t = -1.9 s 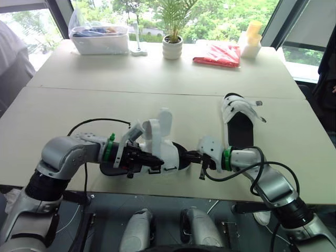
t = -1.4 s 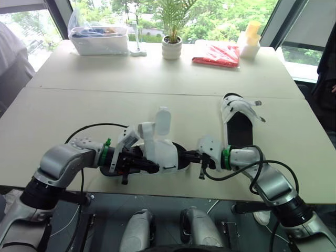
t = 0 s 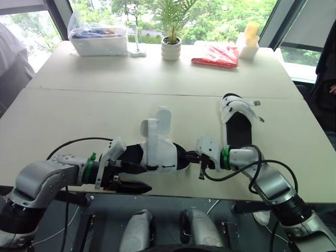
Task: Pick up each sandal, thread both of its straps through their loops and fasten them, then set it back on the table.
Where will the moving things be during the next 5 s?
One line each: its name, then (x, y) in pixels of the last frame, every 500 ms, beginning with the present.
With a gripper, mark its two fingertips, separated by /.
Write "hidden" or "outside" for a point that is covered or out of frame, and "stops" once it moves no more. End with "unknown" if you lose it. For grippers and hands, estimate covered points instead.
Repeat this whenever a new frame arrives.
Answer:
left gripper: (147, 170)/(152, 188) (159, 165)/(159, 176) (159, 167)/(157, 173) (149, 190)/(148, 194) (143, 219)/(141, 223) (153, 152)/(152, 157) (152, 116)/(151, 121) (147, 125)/(154, 132) (154, 134)/(157, 138) (154, 120)/(155, 122) (151, 117)/(152, 119)

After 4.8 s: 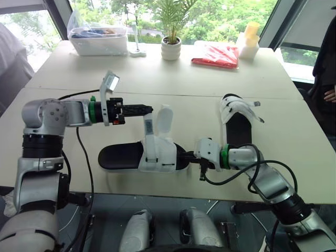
left gripper: (152, 108)/(153, 110) (150, 129)/(150, 131) (150, 107)/(150, 109) (150, 106)/(150, 107) (149, 104)/(149, 106) (149, 111)/(149, 113) (151, 132)/(151, 133) (156, 113)/(154, 116) (170, 101)/(160, 114) (169, 104)/(159, 120) (173, 104)/(163, 120)

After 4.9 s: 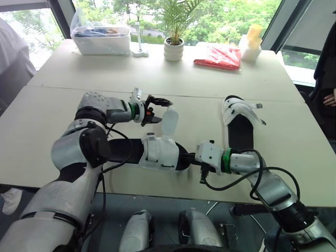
left gripper: (173, 103)/(163, 120) (174, 104)/(163, 121) (174, 106)/(167, 119) (175, 109)/(172, 117) (176, 114)/(176, 118) (178, 124)/(174, 128) (169, 135)/(164, 142) (154, 128)/(152, 141) (142, 99)/(153, 111) (153, 104)/(155, 118) (164, 108)/(156, 126)

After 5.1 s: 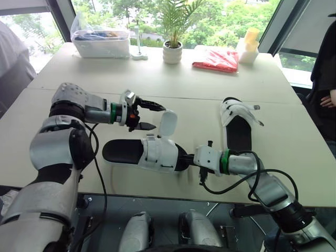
left gripper: (166, 109)/(156, 127) (173, 108)/(163, 126) (174, 112)/(168, 120) (172, 121)/(170, 124) (168, 138)/(165, 142) (158, 148)/(152, 157) (159, 140)/(150, 156) (176, 143)/(171, 152) (190, 146)/(188, 149) (188, 149)/(186, 151) (189, 103)/(188, 105)

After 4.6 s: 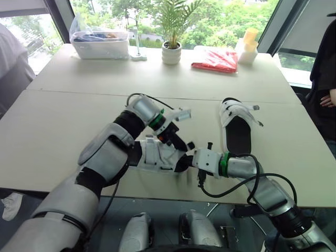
left gripper: (187, 149)/(186, 151) (190, 91)/(189, 94) (175, 132)/(174, 134) (161, 155)/(155, 160) (147, 152)/(138, 168) (144, 155)/(138, 178) (154, 169)/(150, 180) (163, 178)/(161, 180) (168, 165)/(167, 167) (173, 156)/(172, 158) (175, 161)/(174, 162)

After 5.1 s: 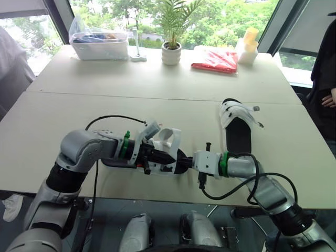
left gripper: (175, 161)/(174, 162) (174, 162)/(172, 164) (174, 169)/(172, 171) (175, 162)/(174, 164) (175, 158)/(173, 160) (171, 165)/(169, 167) (161, 167)/(160, 177) (153, 169)/(152, 192) (164, 173)/(162, 194) (169, 170)/(166, 180) (164, 180)/(161, 183)

